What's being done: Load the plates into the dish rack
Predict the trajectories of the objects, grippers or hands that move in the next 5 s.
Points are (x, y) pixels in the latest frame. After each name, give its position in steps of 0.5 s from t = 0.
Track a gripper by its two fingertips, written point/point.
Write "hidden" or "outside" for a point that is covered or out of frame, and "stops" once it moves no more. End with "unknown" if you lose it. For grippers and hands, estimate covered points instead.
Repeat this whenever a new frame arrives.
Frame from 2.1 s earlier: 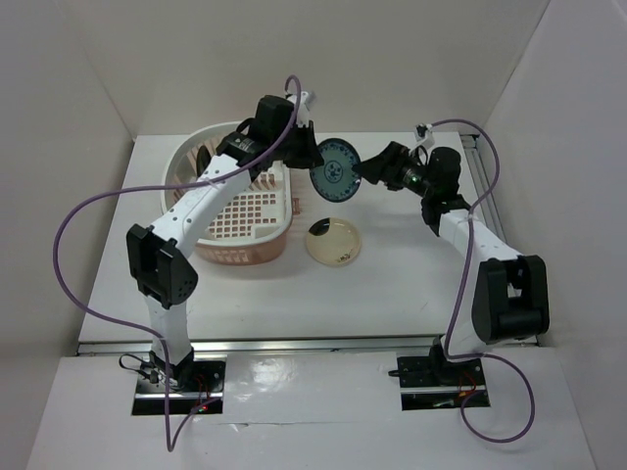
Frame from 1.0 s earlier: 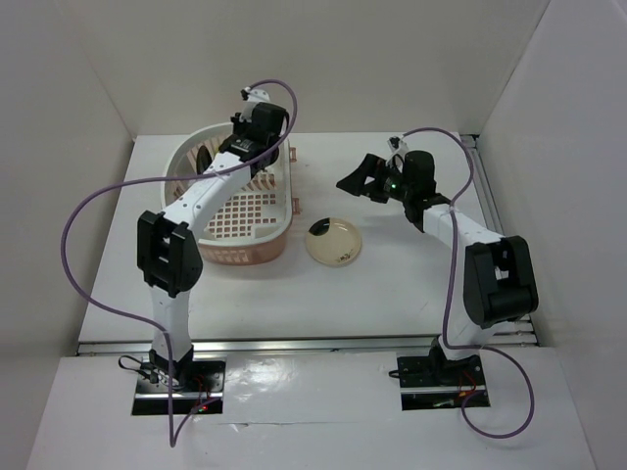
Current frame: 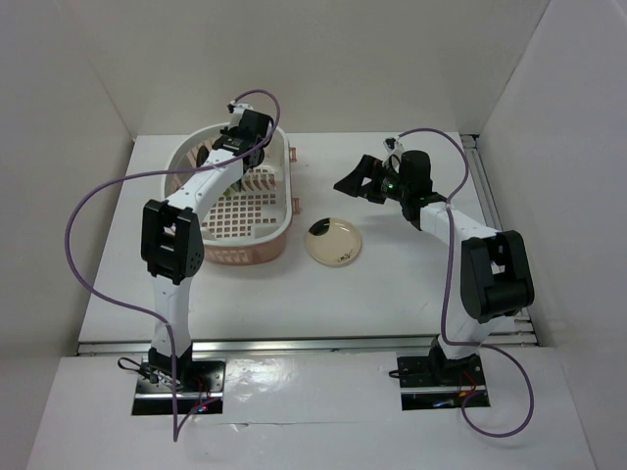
cream plate with dark patch: (333, 241) (333, 241) (333, 241) (333, 241) (333, 241) (333, 241) (333, 241) (333, 240) (334, 234) (346, 192) (327, 180)
robot's left gripper: (226, 160)/(227, 160) (230, 161)/(230, 161) (230, 163)/(231, 163) (227, 164)/(233, 164) (225, 156)/(241, 156) (216, 130)/(251, 125) (231, 134)/(265, 132) (240, 143)/(271, 141) (240, 144)/(271, 142) (253, 148)/(281, 146) (274, 162)/(299, 160)
robot's right gripper: (335, 186)/(354, 191) (334, 187)/(353, 192) (334, 187)/(353, 192) (333, 189)/(352, 194) (332, 190)/(351, 195) (355, 206)/(375, 215) (356, 238)/(372, 245) (353, 239)/(360, 243) (357, 235)/(357, 235) (395, 186)/(395, 186) (345, 184)/(345, 184)

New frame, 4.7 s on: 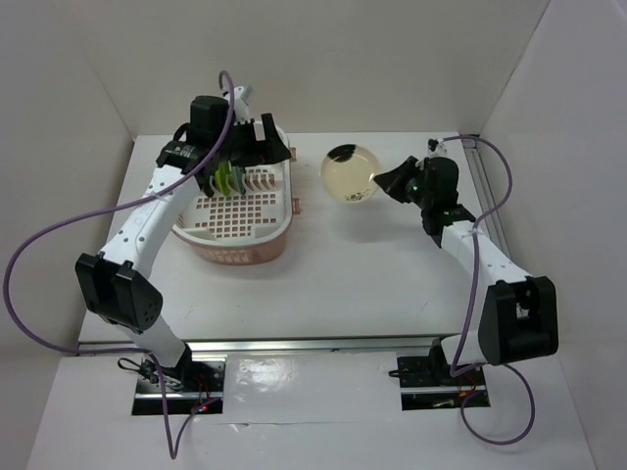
cream plate with dark patch: (351, 173) (315, 183) (315, 182) (305, 168) (265, 130) hidden hidden hidden hidden hidden hidden
robot's left gripper: (263, 157)/(290, 154) (280, 162)/(295, 161) (293, 163)/(293, 163) (288, 159)/(289, 159) (233, 114)/(233, 114) (236, 128)/(236, 128) (235, 128)/(235, 128) (246, 141)/(246, 141) (250, 152)/(250, 152) (253, 154)/(253, 154) (253, 154)/(259, 156)
robot's right gripper: (376, 178)/(376, 178) (341, 178)/(341, 178) (341, 175)/(341, 175) (331, 165)/(345, 171) (344, 166)/(361, 176) (344, 178)/(362, 189) (342, 181)/(360, 192) (342, 182)/(359, 192) (342, 182)/(359, 193) stops

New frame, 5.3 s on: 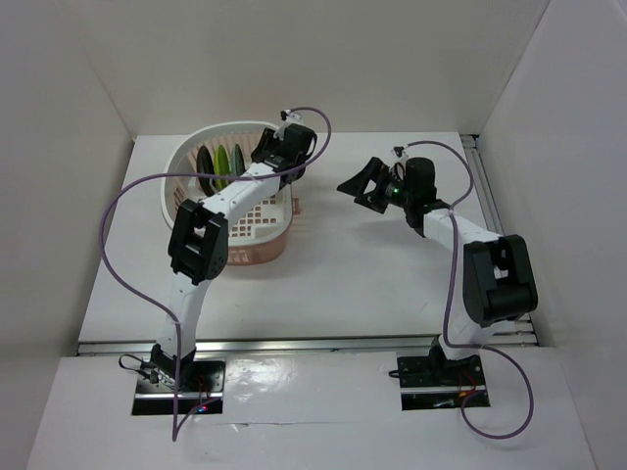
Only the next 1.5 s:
robot's left gripper: (252, 155)/(262, 158) (253, 147)/(274, 152) (192, 113)/(235, 107) (147, 156)/(190, 145)
robot's right gripper: (338, 187)/(355, 199) (339, 186)/(357, 197) (368, 123)/(398, 132) (392, 106)/(425, 118)

